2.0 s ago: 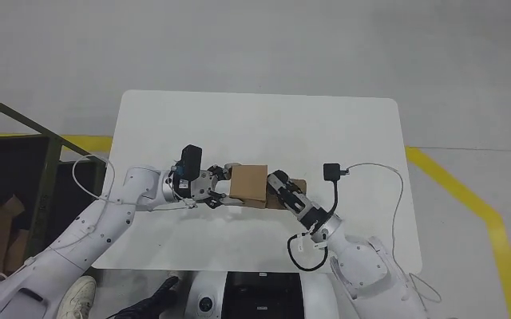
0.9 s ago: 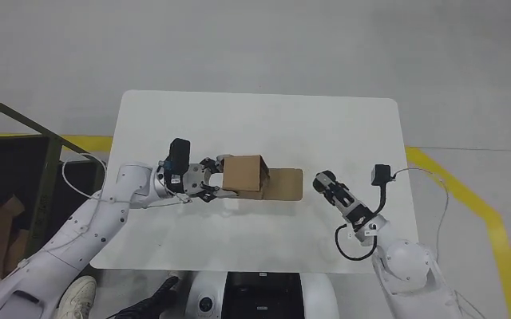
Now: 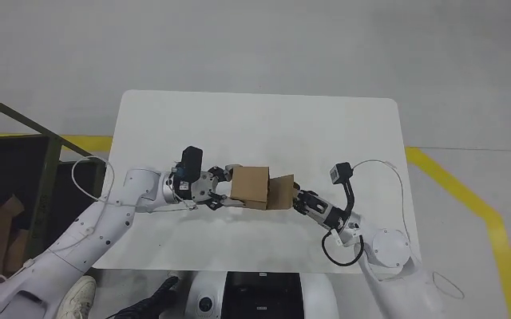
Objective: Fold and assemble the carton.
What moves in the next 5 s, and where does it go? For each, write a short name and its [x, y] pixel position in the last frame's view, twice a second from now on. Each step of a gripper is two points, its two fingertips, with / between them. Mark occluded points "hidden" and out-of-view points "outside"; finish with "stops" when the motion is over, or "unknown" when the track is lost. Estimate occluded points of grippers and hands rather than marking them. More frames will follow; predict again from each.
robot's right gripper: [280, 187]/[280, 187] [279, 186]/[279, 189] [275, 188]/[275, 191] [274, 184]/[275, 187] [277, 181]/[278, 183] [275, 179]/[277, 181] [272, 176]/[276, 181] [278, 175]/[284, 189] [285, 178]/[277, 193] [278, 181]/[275, 187] [277, 181]/[277, 184]

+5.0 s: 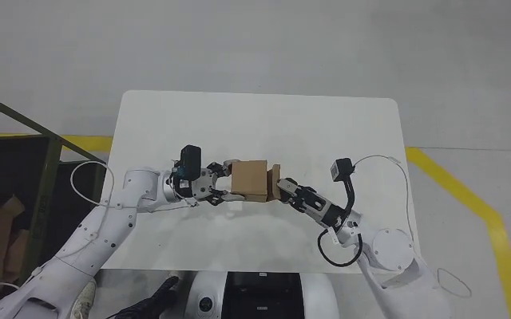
brown cardboard carton: [255, 181] [254, 181] [254, 181] [254, 180] [253, 181] [252, 181] [248, 176] [248, 177] [248, 177] [247, 178] [244, 181]
robot's right gripper: [277, 181]/[277, 184] [275, 182]/[276, 184] [270, 179]/[272, 181] [277, 174]/[278, 176] [272, 173]/[273, 175] [267, 172]/[269, 174] [273, 172]/[276, 176] [268, 180]/[268, 181] [274, 172]/[274, 172] [267, 174]/[267, 174] [285, 163]/[285, 163]

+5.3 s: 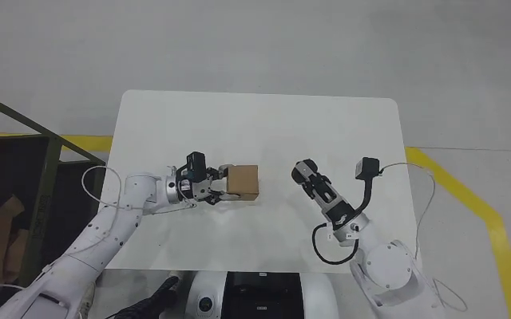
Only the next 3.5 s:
robot's left gripper: [236, 169]/[240, 197] [241, 171]/[245, 198] [225, 151]/[232, 197] [190, 128]/[205, 176] [153, 110]/[175, 152] [143, 99]/[170, 136] stops
robot's right gripper: [296, 162]/[296, 162] [298, 169]/[298, 169] [300, 172]/[300, 172] [329, 159]/[329, 159] [370, 148]/[370, 148] [390, 138]/[390, 138] [381, 135]/[406, 136] [371, 141]/[417, 141]

